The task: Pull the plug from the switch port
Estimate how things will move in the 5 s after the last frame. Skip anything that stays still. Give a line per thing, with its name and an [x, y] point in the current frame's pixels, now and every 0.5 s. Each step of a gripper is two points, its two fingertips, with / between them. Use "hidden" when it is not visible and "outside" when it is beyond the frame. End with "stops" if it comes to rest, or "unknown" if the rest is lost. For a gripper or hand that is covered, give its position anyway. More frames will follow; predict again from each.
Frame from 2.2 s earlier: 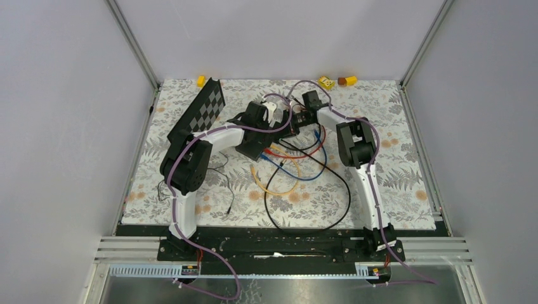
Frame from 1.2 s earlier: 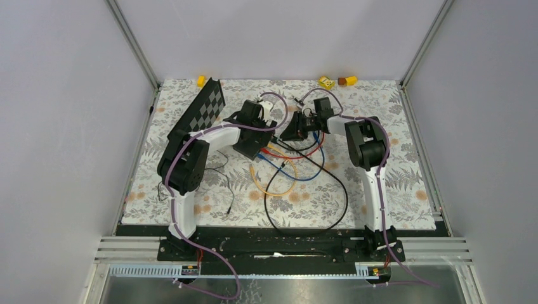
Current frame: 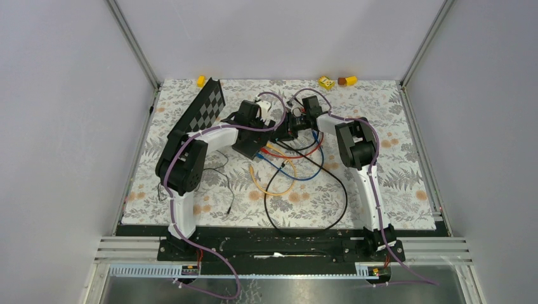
long black cable: [306, 191] [306, 191] [306, 191] [306, 191] [306, 189] [307, 189] [308, 188] [310, 192] [316, 190] [341, 188] [384, 173]
yellow cable: [276, 171] [276, 171] [276, 171] [276, 170] [277, 168] [277, 167] [277, 164] stops
robot's left gripper: [248, 131]/[266, 140] [247, 131]/[266, 140] [247, 131]/[266, 140] [248, 131]/[266, 140] [248, 128]/[266, 137] [248, 128]/[266, 137] [247, 124]/[265, 132] [242, 122]/[261, 129] [240, 125]/[259, 133] [236, 119]/[256, 128] [235, 123]/[255, 132]
robot's right gripper: [270, 139]/[272, 141] [270, 138]/[271, 140] [270, 138]/[272, 140] [271, 138]/[273, 139] [271, 135]/[273, 137] [272, 136]/[274, 137] [277, 135]/[279, 136] [284, 136]/[285, 138] [300, 116]/[302, 116] [361, 104]/[365, 102] [411, 70]/[415, 67]

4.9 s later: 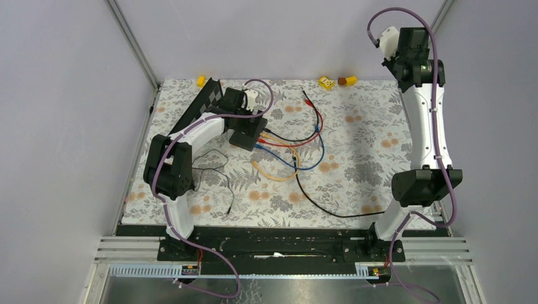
long black cable: [387, 172] [373, 175] [365, 175] [362, 175] [361, 175] [361, 173] [362, 164] [365, 156] [375, 150] [382, 140] [377, 127]
yellow cable: [277, 160] [277, 160] [277, 160] [277, 160] [277, 160] [277, 160] [279, 161] [293, 163] [287, 162] [278, 161] [277, 161]
robot's left gripper: [235, 123]/[255, 131] [235, 123]/[255, 132] [235, 123]/[254, 131] [230, 119]/[250, 128] [228, 116]/[248, 125] [226, 118]/[246, 127] stops
robot's right gripper: [409, 75]/[414, 72] [377, 89]/[380, 86] [349, 109]/[361, 99] [328, 143]/[342, 128] [309, 199]/[316, 182] [307, 205]/[312, 185] [316, 191]/[316, 191] [344, 195]/[344, 195] [375, 191]/[375, 191] [363, 159]/[363, 159] [352, 141]/[352, 141]

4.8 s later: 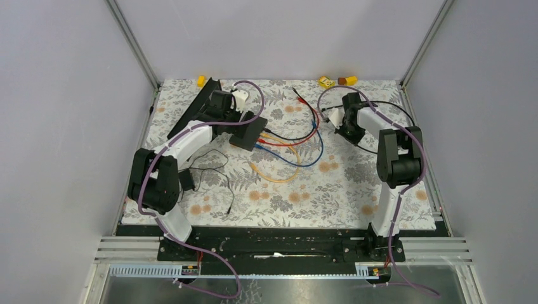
black network switch: [249, 133] [249, 133] [249, 133] [249, 133] [249, 133] [249, 133] [252, 135] [257, 140] [263, 145] stops
long black cable: [377, 129] [377, 125] [374, 118] [373, 113] stops
yellow cable: [277, 161] [277, 161] [277, 161] [277, 161] [277, 161] [277, 161] [279, 163] [283, 167] [290, 172] stops
blue cable: [298, 149] [298, 149] [298, 149] [298, 149] [298, 149] [298, 149] [301, 151] [307, 154] [314, 159] stops
red cable: [298, 129] [298, 129] [298, 129] [298, 129] [298, 129] [298, 129] [300, 130] [304, 133] [310, 137] stops
short black cable: [298, 122] [298, 122] [298, 122] [298, 122] [298, 122] [298, 122] [299, 123] [302, 126] [309, 131] stops
robot's left gripper: [223, 120]/[244, 130] [224, 120]/[244, 130] [225, 121]/[245, 131] [225, 125]/[244, 134] [226, 133]/[245, 143] [232, 122]/[250, 128] [242, 125]/[258, 128] [252, 140]/[267, 146] [253, 146]/[269, 156] [257, 142]/[272, 154] [260, 144]/[275, 157]
robot's right gripper: [355, 144]/[355, 144] [352, 140]/[352, 140] [344, 122]/[346, 121] [331, 133]/[345, 126] [306, 126]/[317, 122] [288, 134]/[297, 131] [290, 137]/[300, 134] [291, 142]/[300, 139] [289, 140]/[297, 137] [286, 144]/[293, 142] [284, 145]/[288, 145]

